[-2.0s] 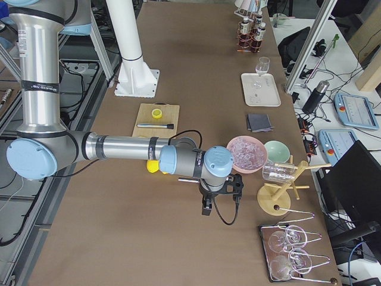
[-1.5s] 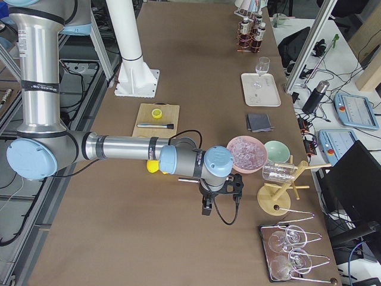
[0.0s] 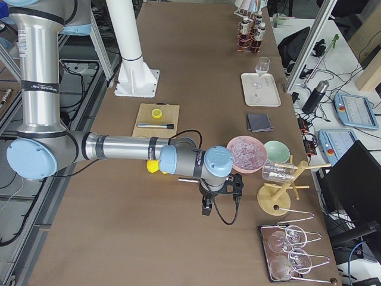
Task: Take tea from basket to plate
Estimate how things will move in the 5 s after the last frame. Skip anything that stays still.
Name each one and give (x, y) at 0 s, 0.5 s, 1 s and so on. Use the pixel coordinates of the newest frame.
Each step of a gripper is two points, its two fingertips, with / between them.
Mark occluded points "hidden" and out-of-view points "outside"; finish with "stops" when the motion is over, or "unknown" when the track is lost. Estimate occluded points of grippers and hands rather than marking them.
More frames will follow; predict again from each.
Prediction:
copper wire basket: (250, 35) (250, 35) (250, 35) (250, 35) (250, 35) (250, 34) (250, 28) (245, 28) (240, 28) (234, 31) (222, 49)
tea bottle with white cap: (258, 38) (258, 38) (258, 38) (258, 38) (258, 38) (258, 37) (258, 31) (254, 30) (249, 30) (243, 33) (231, 52)
tea bottle with white cap: (244, 33) (244, 33) (244, 33) (244, 33) (244, 33) (244, 32) (244, 25) (240, 25) (234, 25) (228, 28) (215, 46)
tea bottle with white cap: (256, 27) (256, 27) (256, 27) (256, 27) (256, 27) (256, 26) (254, 19) (250, 17) (244, 17) (238, 19) (227, 36)
robot's left gripper: outside outside outside (266, 1)/(254, 4) (262, 3)/(253, 5) (258, 3)/(255, 3) outside outside outside (234, 3)/(231, 4) (224, 20)/(221, 21)

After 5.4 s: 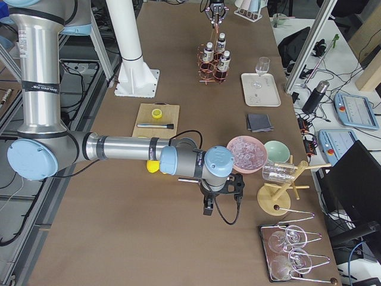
copper wire basket: (213, 61) (210, 70) (204, 75) (197, 79) stops
tea bottle with white cap: (223, 66) (220, 75) (214, 81) (207, 86) (208, 86) (209, 87) stops
tea bottle with white cap: (207, 58) (204, 67) (198, 72) (192, 74) stops
tea bottle with white cap: (220, 48) (217, 56) (212, 63) (204, 69) stops
robot's left gripper: (218, 31)/(215, 31) (215, 41)/(211, 41) (210, 46)/(206, 46) (212, 51)/(208, 50) stops
robot's right gripper: (208, 188)/(206, 209) (207, 190)/(205, 212) (210, 181)/(211, 203) (214, 164)/(218, 182) (218, 145)/(222, 161) (226, 114)/(223, 129) (233, 84)/(227, 96) (232, 69)/(226, 78) (226, 70)/(220, 77) (222, 70)/(218, 75) (219, 71)/(216, 75)

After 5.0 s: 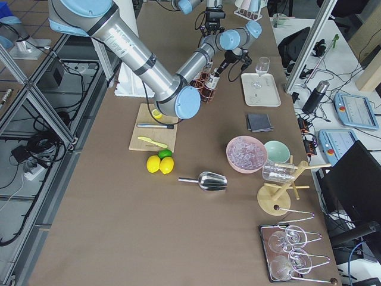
copper wire basket: (199, 80) (199, 80) (198, 79) (199, 77) (200, 74) (202, 71) (206, 64) (212, 56) (223, 44) (235, 32) (246, 27)
tea bottle with white cap: (210, 85) (210, 81) (212, 78) (222, 77) (232, 75) (241, 76) (246, 83) (251, 88) (254, 87) (257, 85) (259, 86)
tea bottle with white cap: (194, 76) (194, 75) (193, 75) hidden hidden hidden hidden (205, 54) (218, 42) (230, 29) (242, 22)
tea bottle with white cap: (206, 69) (206, 68) (205, 68) hidden hidden hidden hidden (217, 51) (229, 38) (240, 25) (252, 18)
robot's left gripper: (213, 50)/(210, 50) (213, 50)/(209, 50) (213, 50)/(209, 50) (213, 50)/(209, 50) (212, 48)/(209, 48) (209, 42)/(205, 42) (217, 32)/(213, 33) (226, 16)/(223, 17) (238, 2)/(235, 2) outside outside
robot's right gripper: (219, 71)/(216, 75) (220, 71)/(217, 74) (217, 63)/(214, 66) (222, 55)/(219, 58) (237, 56)/(233, 59) (252, 67)/(249, 71) (256, 77)/(254, 81) (256, 74)/(254, 78) (260, 74)/(259, 78) (263, 71)/(262, 73) (264, 73)/(264, 73)

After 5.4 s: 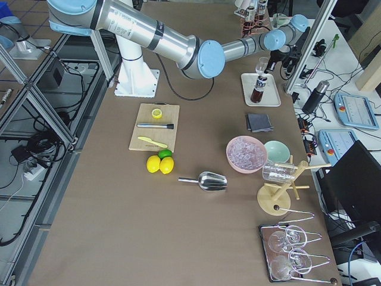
copper wire basket: (254, 25) (253, 26) (253, 27) (252, 29) (252, 32) (253, 34) stops
tea bottle with white cap: (249, 21) (249, 23) (249, 25) (249, 27) (249, 29) (250, 31) (251, 32) stops
tea bottle with white cap: (260, 15) (260, 18) (259, 21) (258, 23) (259, 24) stops
robot's left gripper: outside outside outside (264, 0)/(261, 1) (264, 1)/(261, 2) (264, 1)/(261, 2) (265, 1)/(259, 3) outside/(256, 2) outside outside outside
robot's right gripper: (265, 73)/(265, 73) (264, 71)/(264, 71) (254, 83)/(254, 89) (231, 105)/(233, 119) (209, 145)/(212, 162) (205, 184)/(208, 204) (205, 194)/(206, 215) (208, 193)/(210, 215) stops

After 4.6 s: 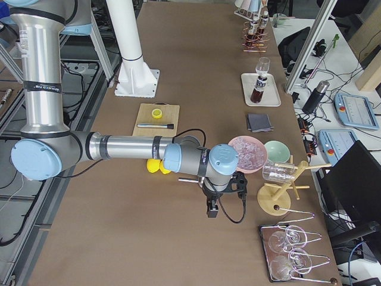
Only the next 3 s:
robot's left gripper: outside outside outside outside/(230, 0) outside stops

